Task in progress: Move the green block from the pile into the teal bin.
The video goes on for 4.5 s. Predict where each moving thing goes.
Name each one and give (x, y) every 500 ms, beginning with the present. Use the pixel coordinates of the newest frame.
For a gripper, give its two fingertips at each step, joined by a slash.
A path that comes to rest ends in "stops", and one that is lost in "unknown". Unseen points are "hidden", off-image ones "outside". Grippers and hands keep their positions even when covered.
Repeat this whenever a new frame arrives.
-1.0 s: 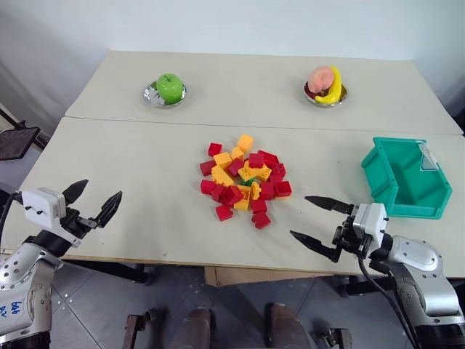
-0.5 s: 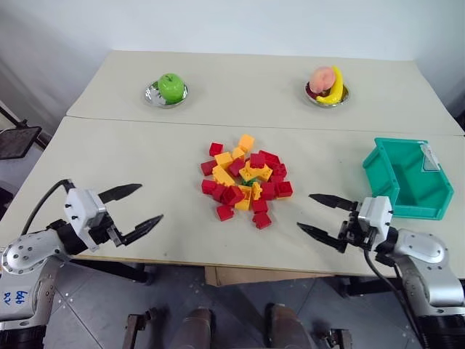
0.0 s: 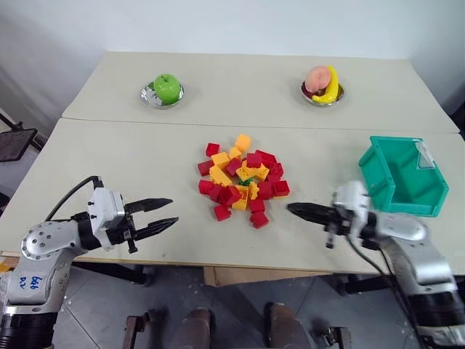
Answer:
green block: (248, 181) hidden hidden (243, 174) (243, 174) (242, 174) (240, 174) (240, 170) (373, 132) (416, 190)
red cube block: (256, 161) hidden hidden (258, 137) (258, 137) (257, 137) (254, 136) (255, 136) (259, 137) (259, 137)
red sloped block: (268, 159) hidden hidden (280, 148) (280, 148) (279, 148) (277, 148) hidden (282, 148) (282, 148)
yellow studded block: (248, 171) hidden hidden (263, 153) (263, 153) hidden hidden (259, 153) (264, 153) (264, 153)
red and yellow block: (283, 190) hidden hidden (278, 201) (278, 201) (277, 201) (275, 201) (276, 201) stops
left gripper: (173, 201)/(179, 218) (171, 190)/(185, 225) (171, 186)/(185, 220) (171, 182)/(186, 216) (162, 187)/(177, 219) (166, 187)/(180, 220) (168, 186)/(182, 218) (171, 185)/(185, 217) (196, 172)/(209, 207) (198, 172)/(212, 207)
right gripper: (288, 205)/(287, 208) (222, 174)/(222, 176) (240, 181)/(239, 184) (258, 189)/(257, 191) (329, 193)/(324, 207) (288, 175)/(278, 199) (258, 168)/(248, 188) (242, 160)/(233, 177) (382, 122)/(364, 135) (430, 146)/(400, 153)

